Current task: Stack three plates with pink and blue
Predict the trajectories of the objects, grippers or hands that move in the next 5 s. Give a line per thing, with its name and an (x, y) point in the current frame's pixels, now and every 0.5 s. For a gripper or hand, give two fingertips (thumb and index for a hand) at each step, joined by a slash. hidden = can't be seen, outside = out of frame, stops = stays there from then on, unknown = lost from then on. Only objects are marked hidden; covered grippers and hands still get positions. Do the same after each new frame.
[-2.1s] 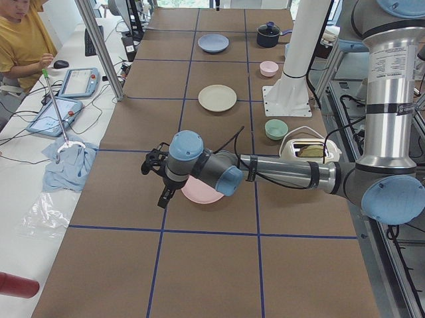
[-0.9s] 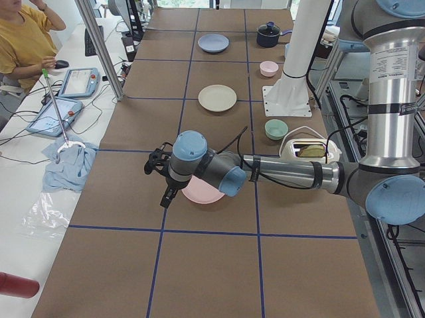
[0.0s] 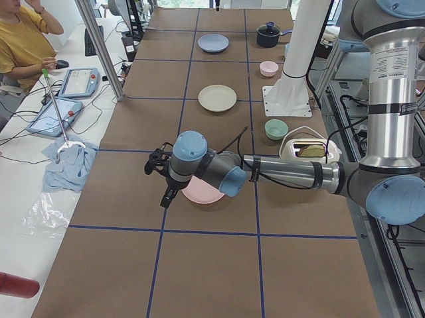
pink plate: (203, 187) (203, 187) (203, 187) (203, 187) (203, 187) (203, 187) (203, 187) (204, 185) (205, 182) (207, 180) (210, 177)
hand on the left: (51, 58)/(56, 60) (46, 56)/(52, 58) (42, 55)/(47, 56) (37, 53)/(42, 54) outside outside outside outside outside outside outside
robot's left gripper: (166, 203)/(178, 183) (166, 202)/(178, 182) (166, 201)/(178, 181) (167, 200)/(179, 180) (168, 199)/(180, 180) (170, 199)/(181, 180) (186, 198)/(195, 180) (191, 208)/(199, 190) (195, 209)/(203, 191) (199, 210)/(206, 194) (203, 204)/(204, 201)
robot's right gripper: (219, 9)/(218, 4) (218, 10)/(217, 5) (218, 10)/(217, 6) (218, 11)/(217, 6) (217, 12)/(216, 8) (214, 15)/(213, 11) stops

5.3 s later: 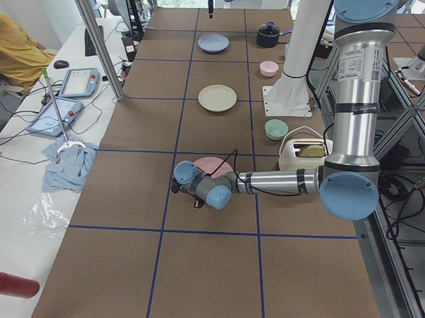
pink plate: (211, 176) (213, 151) (215, 125) (216, 100) (218, 94) (219, 92) (218, 92) (218, 93) (218, 93) stops
robot's left gripper: (206, 200)/(206, 198) (205, 175)/(206, 173) (199, 139)/(199, 138) (207, 114)/(206, 114) (216, 106)/(216, 105) (220, 103)/(220, 102) (220, 103)/(220, 102) (219, 103)/(219, 103) (219, 104)/(219, 103) (219, 106)/(219, 103) (219, 104)/(219, 96)

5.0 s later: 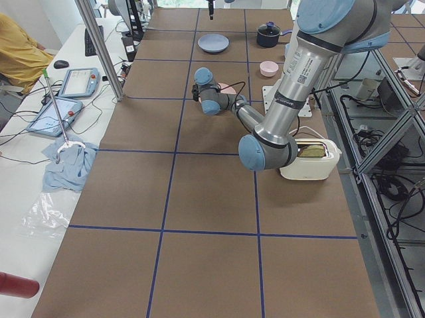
blue plate: (213, 43) (213, 43) (213, 43) (213, 43) (213, 43) (214, 44) (214, 44) (208, 46) (199, 49) (202, 68) (205, 86)
robot's left gripper: (219, 104)/(219, 96) (212, 101)/(212, 93) (209, 102)/(208, 94) (209, 102)/(208, 94) (209, 102)/(208, 94) (208, 102)/(208, 94) (209, 103)/(209, 94) (209, 102)/(209, 93) (209, 107)/(208, 99) (205, 120)/(205, 111) (203, 128)/(204, 120)
robot's right gripper: (213, 18)/(212, 14) (213, 26)/(213, 22) (216, 31)/(216, 27) (217, 33)/(218, 29) (218, 35)/(219, 31) (219, 36)/(219, 33) (218, 35)/(218, 35) (213, 32)/(213, 32) (205, 39)/(205, 39) (205, 61)/(205, 61) (215, 75)/(215, 75)

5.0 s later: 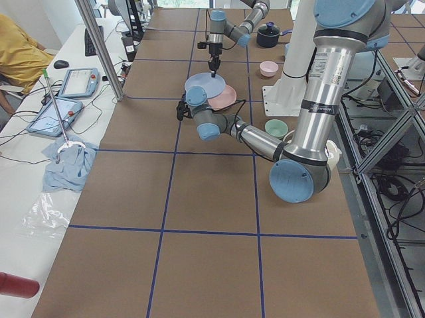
blue plate: (205, 86) (209, 88) (213, 90) (215, 90) (216, 92) stops
robot's left gripper: (203, 128)/(204, 120) (203, 129)/(204, 120) (203, 129)/(204, 120) (203, 129)/(204, 120) (203, 129)/(204, 120) (203, 129)/(204, 120) (203, 129)/(204, 120) (201, 130)/(203, 122) (190, 145)/(193, 137) (174, 171)/(178, 163) (163, 198)/(169, 188)
robot's right gripper: (214, 75)/(215, 75) (219, 78)/(219, 78) (221, 79)/(222, 78) (223, 79)/(223, 78) (225, 78)/(225, 78) (226, 79)/(226, 79) (224, 79)/(228, 77) (219, 72)/(225, 69) (211, 57)/(216, 54) (209, 40)/(211, 36) (209, 25)/(209, 19)

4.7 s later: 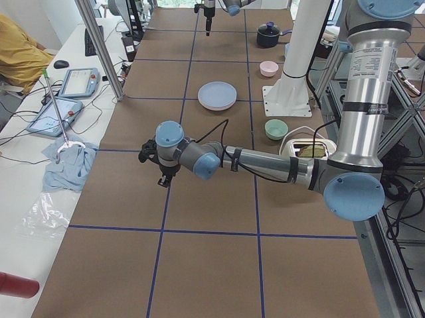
hand on the right: outside outside outside outside outside outside outside outside (48, 31)/(49, 34) (44, 24)/(44, 23) (41, 17)/(40, 12)
robot's left gripper: (168, 183)/(174, 174) (161, 205)/(167, 194) (161, 213)/(167, 201) (159, 214)/(165, 201) (155, 218)/(166, 198) (155, 218)/(166, 196) (155, 217)/(166, 196) (155, 213)/(166, 192) (155, 211)/(167, 190) (161, 211)/(172, 191) (161, 210)/(172, 189)
robot's right gripper: (209, 34)/(211, 30) (209, 20)/(209, 15) (210, 16)/(210, 10) (208, 13)/(208, 8) stops

